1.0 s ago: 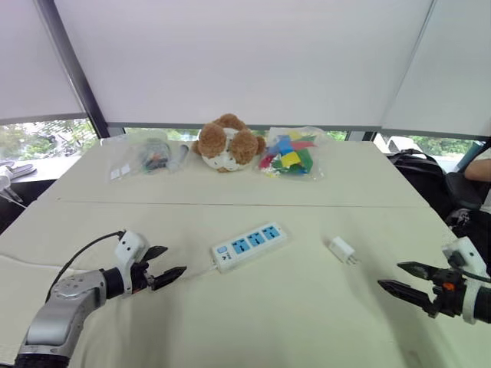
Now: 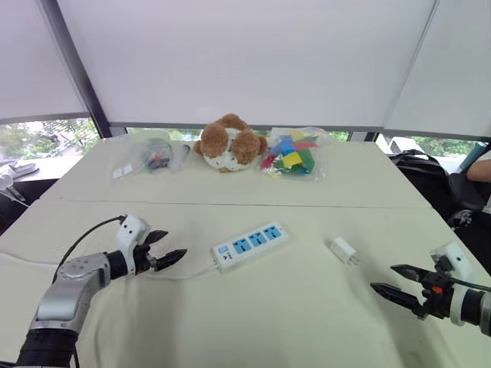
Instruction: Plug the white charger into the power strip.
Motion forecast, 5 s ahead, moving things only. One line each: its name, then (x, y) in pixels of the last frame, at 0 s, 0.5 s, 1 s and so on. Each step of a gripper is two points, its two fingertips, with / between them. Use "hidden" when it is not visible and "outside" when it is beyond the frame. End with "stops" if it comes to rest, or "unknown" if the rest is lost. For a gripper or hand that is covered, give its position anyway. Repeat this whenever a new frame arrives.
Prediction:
white power strip with blue sockets: (250, 246) (254, 246) (259, 247) (268, 254) (278, 264) (286, 266) (288, 266) (290, 267) (286, 270) (278, 273) (275, 274)
white charger: (344, 250) (345, 251) (348, 252) (353, 255) (361, 257) (367, 260) (364, 257) (342, 237) (322, 238) (306, 252) (302, 258)
left gripper: (187, 250)/(169, 232) (209, 259)/(195, 237) (225, 264)/(214, 241) (239, 273)/(232, 247) (244, 278)/(242, 250) (251, 280)/(248, 250) (254, 281)/(250, 252) (255, 281)/(252, 253) (250, 282)/(249, 253) (242, 282)/(243, 254) (238, 283)/(240, 254)
right gripper: (370, 284)/(390, 267) (355, 282)/(372, 262) (340, 283)/(354, 260) (346, 279)/(357, 255) (351, 251)/(359, 237) (357, 252)/(362, 243) (356, 260)/(363, 250) (336, 241)/(341, 230) (315, 243)/(322, 231) (298, 258)/(307, 246) (294, 264)/(302, 253)

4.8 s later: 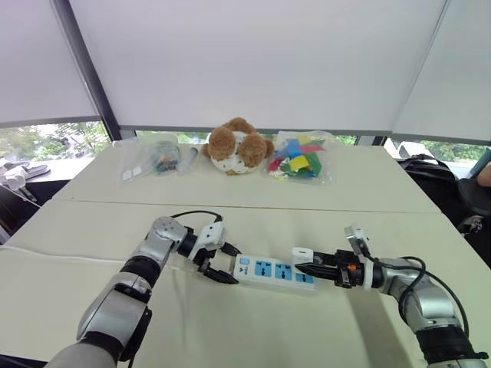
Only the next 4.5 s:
white power strip with blue sockets: (276, 274) (272, 274) (270, 274) (270, 275) (265, 279) (259, 283) (259, 284) (267, 286) (277, 283) (278, 278)
white charger: (302, 259) (301, 257) (298, 258) (297, 261) (293, 264) (287, 269) (286, 271) (296, 274) (307, 273) (310, 269)
left gripper: (239, 282)/(242, 254) (235, 283)/(238, 255) (232, 284)/(235, 255) (232, 285)/(235, 256) (228, 289)/(230, 260) (222, 294)/(224, 265) (221, 296)/(225, 266) (228, 295)/(232, 266) (240, 293)/(242, 261) (228, 267)/(222, 242)
right gripper: (295, 265)/(303, 254) (293, 263)/(301, 252) (290, 264)/(298, 253) (289, 267)/(298, 255) (285, 270)/(294, 258) (279, 275)/(288, 262) (279, 278)/(288, 265) (289, 284)/(297, 265) (324, 311)/(328, 285) (361, 303)/(368, 280)

